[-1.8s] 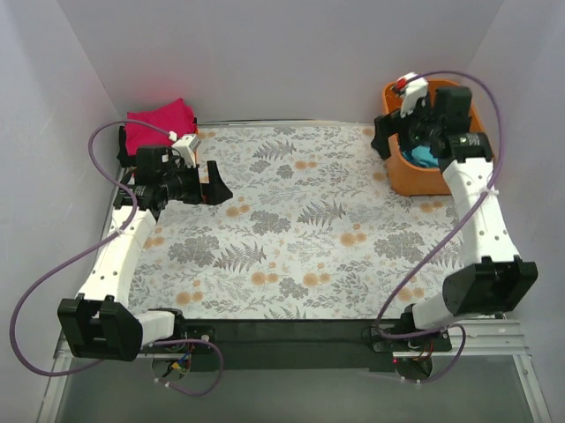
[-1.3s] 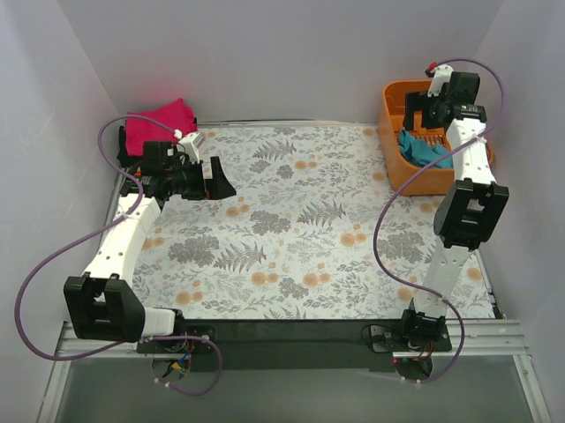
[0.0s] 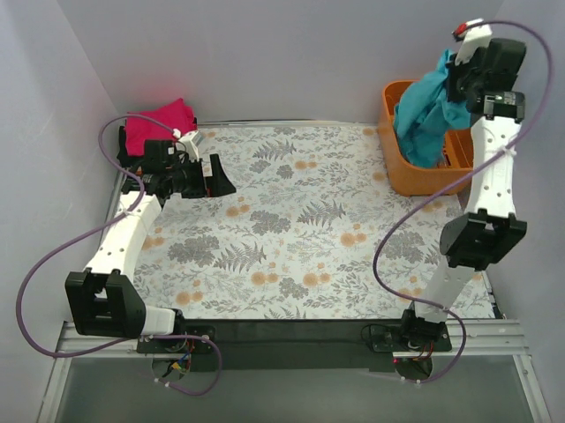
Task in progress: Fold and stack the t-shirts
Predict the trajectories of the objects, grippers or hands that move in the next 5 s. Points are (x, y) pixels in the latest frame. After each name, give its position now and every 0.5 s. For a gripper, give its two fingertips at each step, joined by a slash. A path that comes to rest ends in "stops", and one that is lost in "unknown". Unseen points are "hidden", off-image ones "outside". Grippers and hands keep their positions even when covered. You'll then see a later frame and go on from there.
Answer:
turquoise t-shirt: (426, 115) (393, 67) (328, 168) (301, 218) (299, 235) (297, 237) (297, 181) (296, 125) (283, 187) (280, 217) (277, 227)
robot's left gripper: (210, 191)/(235, 189) (189, 176)/(213, 169) (186, 173)/(209, 167) (194, 185)/(217, 185) (263, 242)/(272, 264) (301, 234)/(306, 261) (304, 251)/(305, 253) (220, 135)/(222, 136) (204, 161)/(206, 162) (202, 223)/(210, 232) (218, 221)/(224, 225)
robot's right gripper: (444, 83)/(448, 82) (422, 21)/(426, 19) (322, 118)/(324, 115) (297, 197)/(312, 170) (331, 227)/(343, 216) (326, 205)/(338, 199) (319, 215)/(323, 214) (335, 142)/(337, 141) (334, 175)/(336, 172) (338, 216)/(347, 200) (342, 226)/(350, 218)

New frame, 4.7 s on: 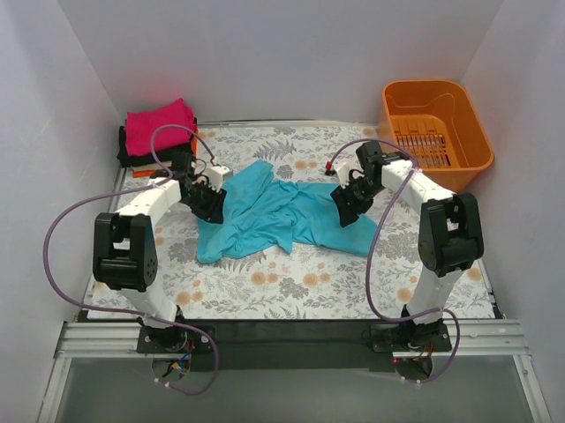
turquoise t-shirt: (280, 217) (275, 234) (273, 239) (273, 240) (273, 240) (273, 240) (273, 239) (273, 238) (270, 239) (264, 242) (264, 242)
robot's left gripper: (218, 218)/(223, 222) (209, 259)/(212, 261) (216, 180)/(227, 187) (243, 183)/(258, 187) (241, 182)/(255, 186) (242, 182)/(248, 184) (242, 183)/(244, 183) (240, 183)/(242, 183) (234, 184)/(236, 184) stops
robot's right gripper: (341, 225)/(349, 217) (349, 251)/(353, 245) (342, 195)/(348, 184) (341, 204)/(352, 195) (342, 212)/(353, 204) (346, 210)/(351, 206) (344, 211)/(352, 205) (350, 213)/(351, 212) (332, 205)/(333, 204) (311, 244)/(315, 235) (312, 232)/(314, 226)

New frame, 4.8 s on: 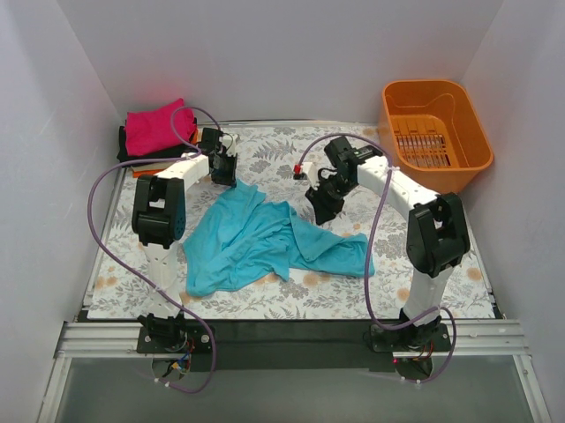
turquoise t-shirt: (264, 242) (264, 242) (264, 242) (264, 242) (264, 242) (268, 233) (268, 225) stops
robot's left gripper: (235, 185)/(237, 185) (235, 185)/(238, 186) (236, 185)/(238, 185) (235, 185)/(237, 185) (232, 185)/(234, 185) (211, 174)/(213, 173) (203, 165)/(205, 165) (208, 174)/(215, 173) (223, 178)/(234, 177) stops
robot's right gripper: (316, 224)/(319, 218) (305, 249)/(307, 241) (301, 257)/(302, 249) (306, 262)/(307, 253) (309, 252)/(309, 250) (338, 191)/(339, 189) (356, 180)/(357, 178) (353, 185)/(354, 184) (352, 187)/(353, 185) stops

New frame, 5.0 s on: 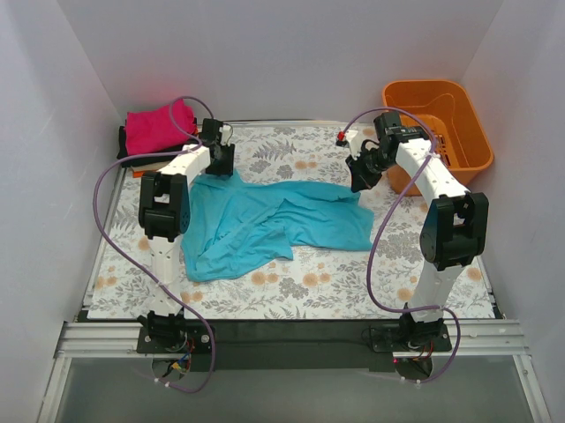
turquoise t-shirt: (267, 223) (266, 223) (266, 222) (264, 202) stops
robot's left gripper: (220, 174)/(231, 175) (221, 162)/(236, 163) (222, 172)/(227, 172) (209, 151)/(212, 150) (230, 185)/(233, 185) (215, 153)/(226, 155) (212, 175)/(226, 178) (215, 181)/(224, 183) (218, 180)/(227, 182) stops
robot's right gripper: (352, 190)/(353, 189) (352, 192)/(353, 191) (353, 193)/(354, 191) (360, 163)/(361, 161) (361, 169)/(363, 168) (361, 177)/(362, 176) stops

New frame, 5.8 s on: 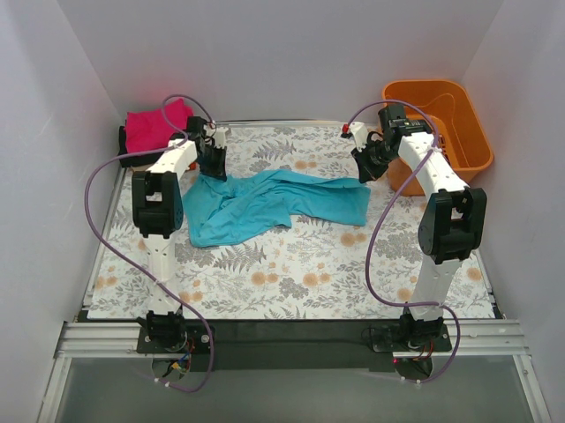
turquoise t-shirt: (267, 203) (263, 172) (259, 142) (268, 175) (281, 225) (282, 237) (280, 228) (283, 227) stops
robot's left gripper: (224, 179)/(226, 179) (186, 119)/(189, 119) (125, 79)/(128, 79) (13, 97)/(21, 97) (123, 142)/(127, 142) (171, 153)/(173, 153) (193, 145)/(195, 146) (205, 128)/(214, 129) (200, 174)/(209, 175) (203, 240)/(211, 243) (189, 247)/(196, 249)
robot's right gripper: (360, 181)/(361, 180) (370, 157)/(371, 156) (410, 114)/(412, 112) (476, 111)/(480, 108) (418, 136)/(421, 133) (377, 160)/(379, 158) (375, 163)/(376, 162) (374, 149)/(380, 143) (366, 175)/(374, 167) (371, 240)/(375, 235) (376, 253)/(379, 249)

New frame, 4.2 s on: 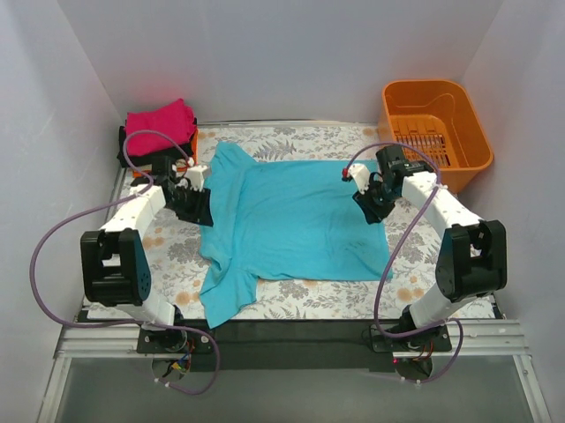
robot's left gripper: (205, 222)/(213, 224) (200, 247)/(207, 249) (169, 243)/(180, 247) (176, 208)/(188, 213) (184, 254)/(193, 259) (175, 243)/(186, 250) (198, 210)/(207, 216) (241, 275)/(243, 284) (249, 303)/(249, 313) (273, 227)/(278, 241) (235, 140)/(249, 144)
robot's right gripper: (368, 222)/(372, 216) (373, 251)/(377, 246) (377, 253)/(380, 249) (378, 245)/(381, 241) (381, 265)/(383, 263) (390, 270)/(392, 267) (376, 241)/(379, 238) (380, 258)/(381, 255) (387, 272)/(389, 269) (372, 208)/(379, 198) (364, 161)/(372, 153)

